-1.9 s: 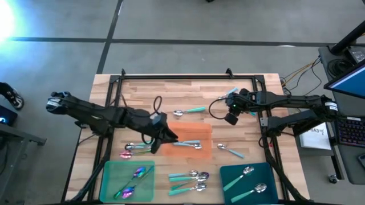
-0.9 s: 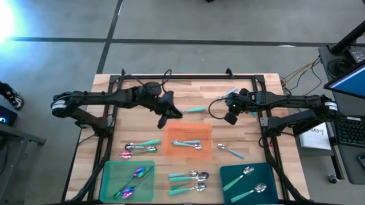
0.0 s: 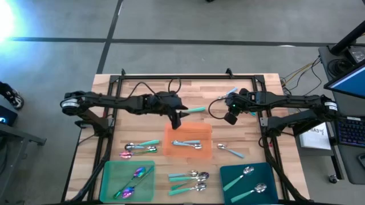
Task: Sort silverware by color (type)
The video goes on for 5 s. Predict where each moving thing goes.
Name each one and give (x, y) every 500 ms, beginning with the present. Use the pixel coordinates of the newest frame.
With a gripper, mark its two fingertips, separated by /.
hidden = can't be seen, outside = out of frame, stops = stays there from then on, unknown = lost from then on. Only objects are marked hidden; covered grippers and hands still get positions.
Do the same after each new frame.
large green-handled spoon: (189, 111) (189, 111) (189, 111) (189, 111) (190, 111) (191, 111) (191, 112) (191, 112) (191, 112) (192, 110) (201, 114)
small blue-handled spoon: (188, 145) (188, 145) (188, 145) (188, 145) (187, 142) (186, 139) stops
robot's left gripper: (188, 109)/(189, 114) (185, 112)/(186, 116) (178, 114)/(179, 118) (164, 115)/(167, 119) stops
robot's right gripper: (229, 107)/(230, 105) (220, 104)/(222, 101) (209, 102)/(211, 100) (201, 109)/(202, 106) (198, 111)/(199, 106) (197, 109)/(198, 105) (198, 109)/(199, 106) (203, 112)/(202, 108) (202, 113)/(202, 110) (203, 112)/(203, 110) (209, 109)/(209, 107)

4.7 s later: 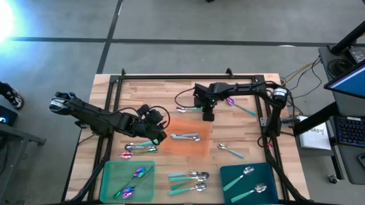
large green-handled spoon: (193, 109) (206, 118) (226, 146) (232, 151) (227, 137) (223, 124) stops
robot's left gripper: (164, 117)/(166, 121) (164, 117)/(167, 121) (170, 113)/(172, 117) (170, 115)/(172, 119) (172, 124)/(174, 128) (172, 133)/(174, 137) (172, 135)/(173, 140) stops
robot's right gripper: (204, 110)/(204, 108) (217, 118)/(217, 116) (244, 155)/(244, 153) (256, 173)/(255, 170) (254, 173)/(254, 169) (241, 150)/(241, 146) (233, 134)/(232, 131) (227, 125)/(226, 122) (226, 123)/(224, 119) (221, 122)/(220, 119) (220, 124)/(219, 122)

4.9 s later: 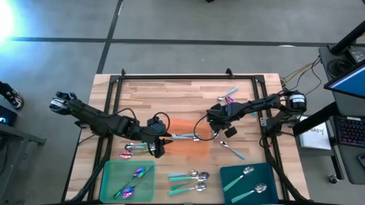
large green-handled spoon: (221, 123) (220, 122) (220, 122) (229, 136) (236, 151) (240, 170) (241, 177) stops
robot's left gripper: (172, 137)/(173, 141) (172, 137)/(173, 141) (172, 137)/(173, 142) (172, 137)/(172, 142) (170, 137)/(171, 142) (170, 139)/(171, 143) (169, 143)/(170, 147) stops
robot's right gripper: (220, 124)/(219, 121) (221, 125)/(220, 123) (223, 125)/(223, 124) (230, 127)/(230, 126) (241, 159)/(241, 158) (252, 183)/(251, 180) (251, 182)/(249, 178) (234, 152)/(234, 148) (231, 149)/(232, 144) (228, 151)/(229, 146) (228, 150)/(229, 145)

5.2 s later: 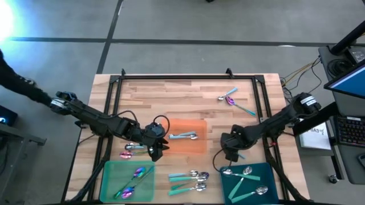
small blue-handled spoon: (233, 150) (233, 150) (224, 140) (213, 133) (201, 133) (190, 136) (183, 136) (184, 133) (176, 133) (178, 137) (181, 140)
robot's left gripper: (168, 144)/(169, 148) (168, 144)/(169, 148) (170, 139)/(171, 143) (176, 130)/(177, 135) (181, 133)/(182, 138) (182, 132)/(182, 139) (182, 135)/(182, 143) (182, 135)/(182, 136) (177, 133)/(177, 134) (180, 138)/(180, 139) (162, 147)/(162, 148)
robot's right gripper: (228, 148)/(229, 143) (229, 147)/(229, 144) (227, 143)/(227, 143) (202, 126)/(202, 126) (193, 132)/(193, 131) (181, 137)/(181, 137) (174, 136)/(174, 136) (176, 134)/(176, 133) (196, 133)/(196, 129) (203, 132)/(204, 129) (206, 132)/(207, 129)

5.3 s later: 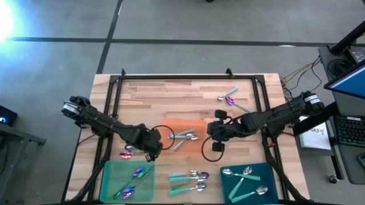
large green-handled spoon: (143, 144) (143, 144) (143, 144) (143, 144) (142, 143) (142, 143) (143, 144) (143, 144) (144, 140) (153, 129) (171, 125)
robot's left gripper: (150, 144)/(151, 145) (144, 143)/(145, 144) (148, 143)/(148, 144) (148, 142)/(148, 143) (145, 140)/(147, 144) (144, 141)/(146, 144) (145, 142)/(145, 143) (145, 141)/(145, 142) (146, 137)/(147, 138) (155, 123)/(155, 123) (179, 121)/(179, 122)
robot's right gripper: (208, 132)/(208, 129) (208, 133)/(209, 130) (208, 133)/(208, 130) (208, 133)/(208, 130) (208, 133)/(208, 130) (208, 133)/(208, 130) (209, 133)/(209, 130) (210, 133)/(211, 130) (211, 133)/(211, 130) (202, 134)/(202, 131) (191, 134)/(191, 130)

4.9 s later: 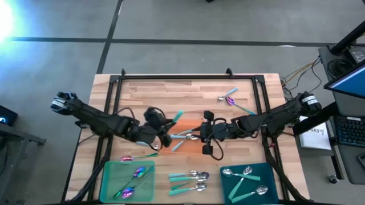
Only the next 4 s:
large green-handled spoon: (171, 125) (173, 126) (176, 127) (179, 129) (182, 127) (193, 125) (224, 146) (244, 168) (242, 177)
robot's left gripper: (175, 120)/(175, 122) (186, 118)/(187, 119) (180, 122)/(181, 123) (182, 122)/(183, 123) (184, 122)/(185, 123) (182, 121)/(187, 126) (175, 121)/(180, 126) stops
robot's right gripper: (192, 134)/(192, 130) (188, 131)/(189, 124) (186, 127)/(187, 121) (183, 124)/(184, 118) (181, 120)/(182, 118) (186, 117)/(187, 115) (214, 143)/(214, 142) (233, 167)/(233, 166) (238, 175)/(238, 172)

